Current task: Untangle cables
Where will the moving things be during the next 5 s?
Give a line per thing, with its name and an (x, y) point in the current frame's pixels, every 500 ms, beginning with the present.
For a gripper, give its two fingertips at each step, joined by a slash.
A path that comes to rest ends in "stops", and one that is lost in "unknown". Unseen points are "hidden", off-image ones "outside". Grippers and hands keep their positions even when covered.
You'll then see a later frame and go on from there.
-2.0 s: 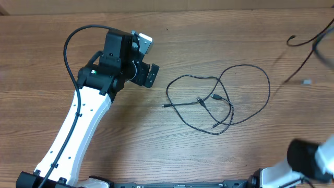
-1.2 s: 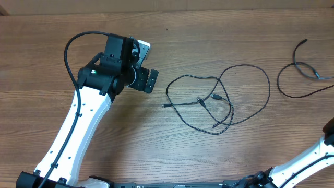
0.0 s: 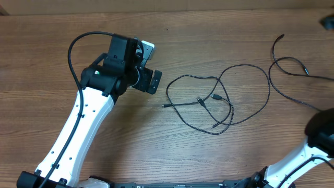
black USB cable: (204, 104) (204, 104) (204, 104) (204, 104) (204, 104) (204, 104) (204, 104) (204, 104) (202, 103) (201, 102) (199, 94)
robot's left gripper: (134, 68)/(159, 78) (133, 72)/(159, 82) (132, 72)/(157, 83) (132, 72)/(157, 83) (132, 72)/(157, 83) (132, 73)/(157, 84) (133, 78)/(157, 89) stops
robot's right gripper: (316, 22)/(333, 40) (259, 32)/(284, 43) (266, 51)/(302, 64) (236, 102)/(261, 113) (221, 119)/(242, 133) (222, 123)/(236, 138) (221, 126)/(232, 139) (222, 115)/(233, 126) (223, 118)/(229, 122) (227, 122)/(227, 122) (223, 103)/(223, 103)

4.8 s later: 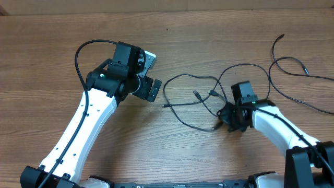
black USB cable: (201, 101) (196, 83) (198, 77) (197, 77) (196, 79) (200, 82) (220, 69) (258, 72) (264, 68) (262, 70) (260, 73)
thin black USB cable: (226, 94) (222, 90) (222, 87) (222, 87) (222, 87) (222, 87) (222, 88) (227, 91) (228, 92) stops
robot's left gripper: (134, 77)/(158, 88) (134, 77)/(158, 88) (137, 77)/(161, 88) (166, 77)/(181, 94) (177, 83)/(188, 102) (175, 82)/(186, 101) (170, 81)/(183, 99) (169, 81)/(183, 99) stops
robot's right gripper: (224, 120)/(224, 120) (224, 79)/(224, 79) (225, 69)/(225, 69) (219, 71)/(219, 71) (216, 67)/(216, 67) (216, 66)/(216, 66) (242, 24)/(242, 24) outside outside outside (300, 9)/(300, 9)

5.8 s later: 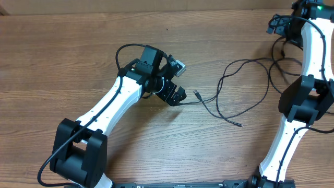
black USB cable: (256, 76) (263, 78) (270, 79) (270, 79) (270, 79) (270, 79) (270, 79) (270, 79) (270, 79) (269, 78) (267, 74)
thin black USB cable: (230, 92) (230, 92) (230, 92) (230, 92) (230, 92) (230, 92) (230, 92) (230, 92) (230, 92) (230, 91) (225, 84)
robot's left gripper: (168, 82)/(185, 96) (168, 82)/(185, 96) (167, 82)/(184, 96) (139, 69)/(160, 81) (135, 67)/(157, 78) (137, 71)/(159, 82) stops
robot's right gripper: (269, 32)/(292, 41) (253, 22)/(278, 30) (228, 41)/(253, 52) (194, 49)/(224, 53) (241, 102)/(272, 117) (208, 117)/(233, 121) (198, 114)/(220, 119) (194, 100)/(208, 113) (205, 89)/(215, 104) (204, 92)/(204, 92) (206, 53)/(206, 53)

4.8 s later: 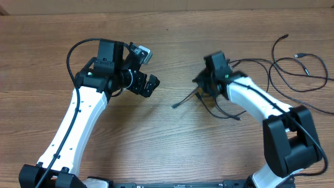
black USB cable: (269, 78) (265, 70) stops
thin black USB cable: (230, 90) (223, 76) (237, 71) (259, 86) (271, 100) (271, 114) (273, 124) (274, 126) (274, 125) (274, 125) (280, 116)
robot's right gripper: (201, 81)/(201, 81) (218, 15)/(218, 15) outside outside outside outside outside outside outside outside outside

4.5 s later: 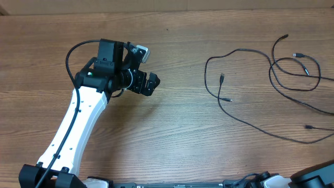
thin black USB cable: (275, 125) (281, 114) stops
robot's left gripper: (137, 73)/(159, 82) (137, 73)/(159, 81) (137, 73)/(159, 81) (136, 73)/(159, 81) (136, 73)/(159, 81) (137, 74)/(159, 82) (137, 74)/(159, 82) (138, 57)/(161, 66) (135, 44)/(160, 51) (130, 43)/(155, 49) (127, 42)/(153, 48)
robot's right gripper: outside outside (296, 63)/(313, 78) (331, 84)/outside outside outside outside outside outside outside outside

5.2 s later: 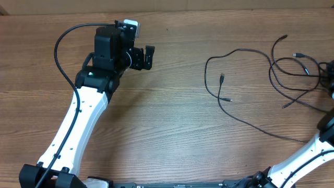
robot's left gripper: (127, 42)/(153, 48) (127, 42)/(153, 48) (123, 42)/(150, 47) (123, 42)/(149, 47) (122, 42)/(149, 47) (121, 41)/(148, 46) stops
robot's right gripper: outside (331, 56)/outside (327, 49)/outside (317, 63)/outside (315, 73)/outside (309, 71)/(333, 76) (306, 69)/(330, 74) (308, 67)/(322, 70) (315, 68)/(315, 68) (316, 66)/(316, 66) (333, 35)/(333, 35)

